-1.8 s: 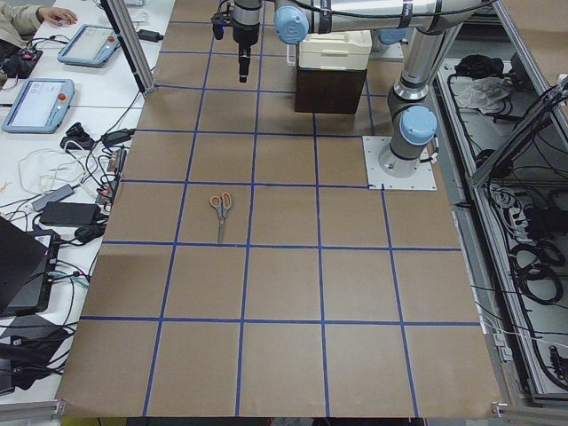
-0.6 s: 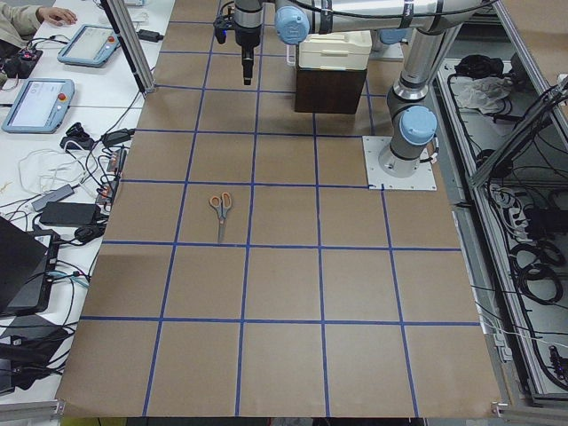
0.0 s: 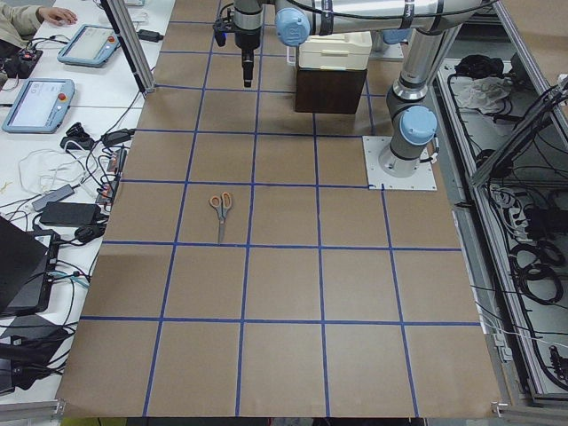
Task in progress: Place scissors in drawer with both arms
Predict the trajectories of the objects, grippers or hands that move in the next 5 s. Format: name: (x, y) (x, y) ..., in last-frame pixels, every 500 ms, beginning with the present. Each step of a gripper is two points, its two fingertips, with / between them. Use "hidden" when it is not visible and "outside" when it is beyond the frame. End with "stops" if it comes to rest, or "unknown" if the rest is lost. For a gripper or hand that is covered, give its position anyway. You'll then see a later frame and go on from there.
robot's left gripper: (248, 87)/(247, 70) (248, 88)/(248, 70) (248, 88)/(248, 70) (248, 88)/(248, 70) (248, 87)/(247, 70) (248, 87)/(247, 70) (246, 89)/(248, 72) (236, 108)/(248, 91) (228, 131)/(250, 119) (209, 151)/(236, 146) (201, 173)/(228, 171)
robot's right gripper: (287, 4)/outside (283, 5)/outside (282, 13)/(274, 6) (283, 20)/(266, 19) (286, 32)/(267, 36) (292, 44)/(272, 53) (295, 51)/(276, 59) (297, 52)/(278, 61) (294, 54)/(276, 62) (293, 55)/(275, 63) (287, 55)/(270, 62)

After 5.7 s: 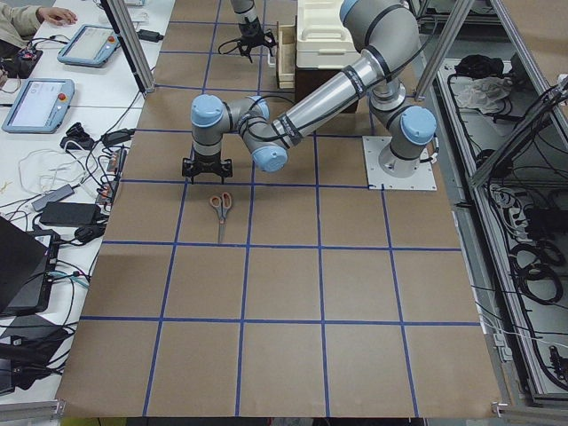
wooden drawer with white handle: (300, 57) (292, 57) (285, 57) (280, 57) (274, 57) stops
robot's left gripper: (195, 182)/(222, 182) (195, 183)/(221, 183) (199, 194)/(226, 195) (203, 210)/(229, 210) (206, 212)/(230, 212) (207, 214)/(231, 214) (209, 214)/(230, 214) (212, 215)/(228, 215) (216, 215)/(226, 215) stops
robot's right gripper: (272, 57)/(254, 63) (266, 57)/(248, 62) (259, 58)/(241, 63) (254, 58)/(236, 63) (249, 57)/(231, 61) (246, 58)/(228, 62) (246, 58)/(228, 62) (246, 57)/(227, 61) (246, 42)/(227, 44) (262, 14)/(241, 14) outside

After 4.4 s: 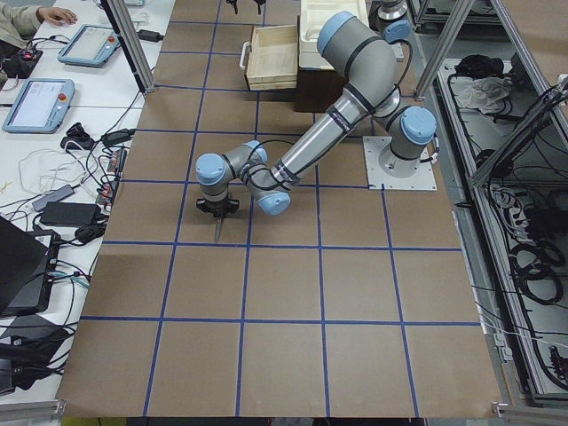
orange-handled scissors: (219, 213) (219, 207) (218, 202) (224, 156) (231, 100) (240, 69) (251, 58) (261, 47) (268, 51) (274, 54) (275, 57)
robot's left gripper: (216, 214)/(226, 214) (216, 213)/(225, 213) (216, 206)/(225, 206) (218, 169)/(227, 170) (225, 105)/(234, 105) (239, 64)/(247, 63) (249, 50)/(257, 49) (259, 51)/(266, 49) (265, 55)/(272, 53) (272, 55)/(279, 54) (276, 57)/(283, 56)
robot's right gripper: (259, 18)/(238, 18) outside outside outside outside outside outside stops

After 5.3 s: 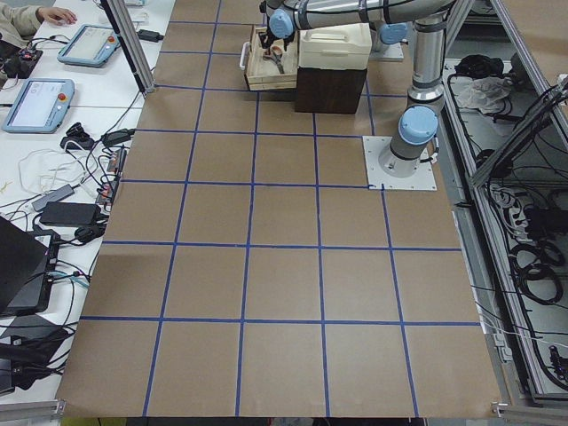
robot's left gripper: (272, 55)/(283, 52) (260, 43)/(280, 39) (235, 45)/(256, 36) (239, 69)/(252, 53) (251, 76)/(256, 58) (253, 79)/(254, 60) (254, 83)/(254, 64) (253, 79)/(251, 59) (255, 72)/(253, 53) stops

